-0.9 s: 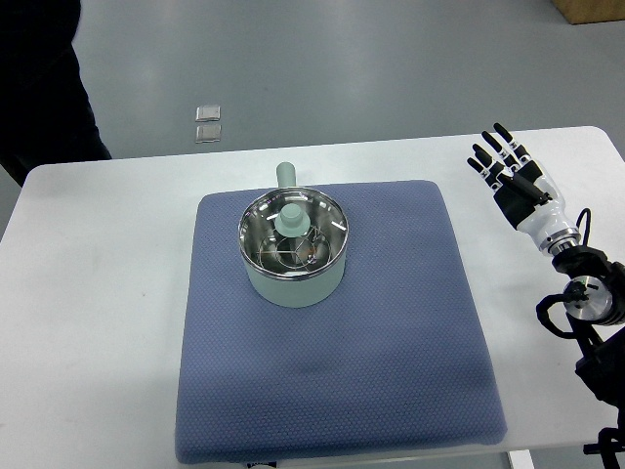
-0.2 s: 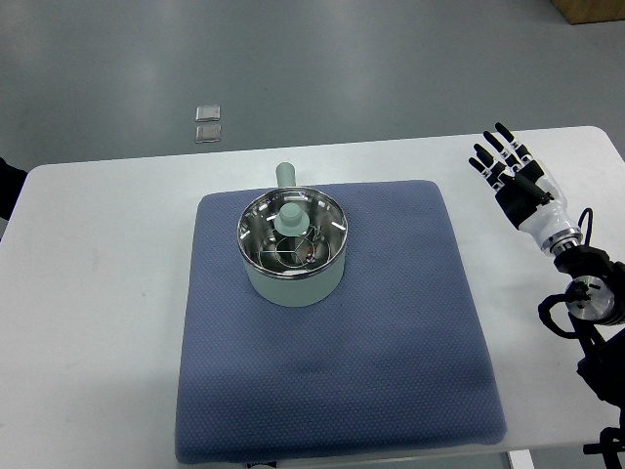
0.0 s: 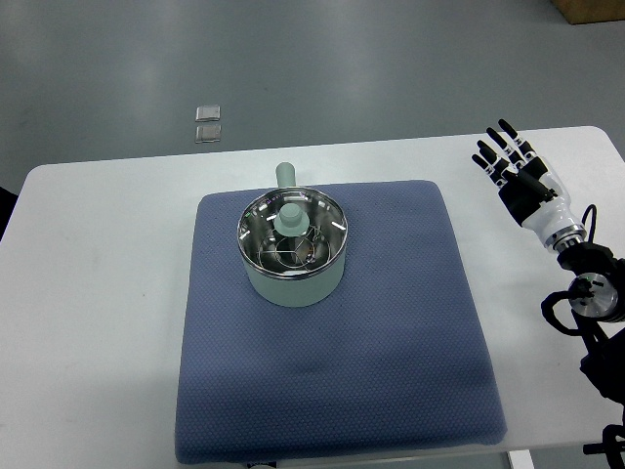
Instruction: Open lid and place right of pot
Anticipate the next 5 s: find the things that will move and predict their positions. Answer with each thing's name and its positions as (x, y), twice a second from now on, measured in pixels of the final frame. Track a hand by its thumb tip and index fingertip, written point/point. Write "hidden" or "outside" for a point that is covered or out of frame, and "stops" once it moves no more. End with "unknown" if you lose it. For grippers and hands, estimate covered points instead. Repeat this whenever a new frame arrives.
black and white robot hand: (506, 174)/(501, 121) (520, 161)/(517, 106) (481, 117)/(487, 60) (429, 135)/(398, 58) (382, 159)/(328, 90) (352, 187)/(297, 137) (322, 214)/(267, 184) (306, 229)/(253, 213) (307, 224)/(262, 212) (306, 221)/(267, 213) (305, 223)/(268, 216)

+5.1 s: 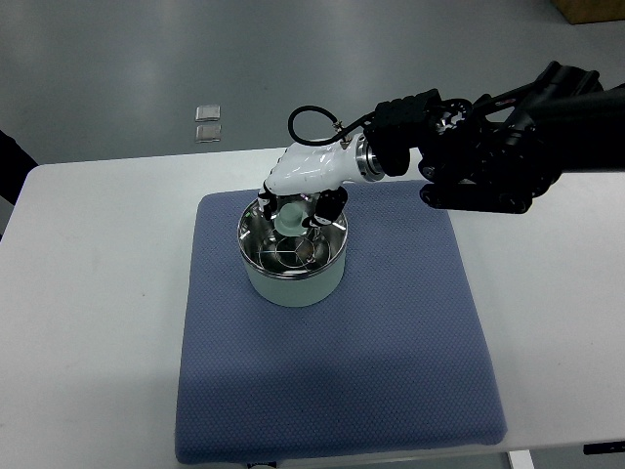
glass lid with green knob: (292, 232) (295, 231) (297, 230) (297, 218) (330, 189) (381, 188) (399, 228) (399, 247) (395, 262) (394, 268) (394, 268)
black and white robot hand: (305, 224)/(268, 217) (305, 222)/(278, 220) (308, 220)/(282, 219) (308, 206)/(283, 205) (343, 177)/(316, 175) (394, 177)/(368, 173) (411, 218)/(386, 213) (423, 238)/(385, 219) (433, 254)/(379, 218) (444, 208)/(397, 150) (476, 176)/(456, 118)

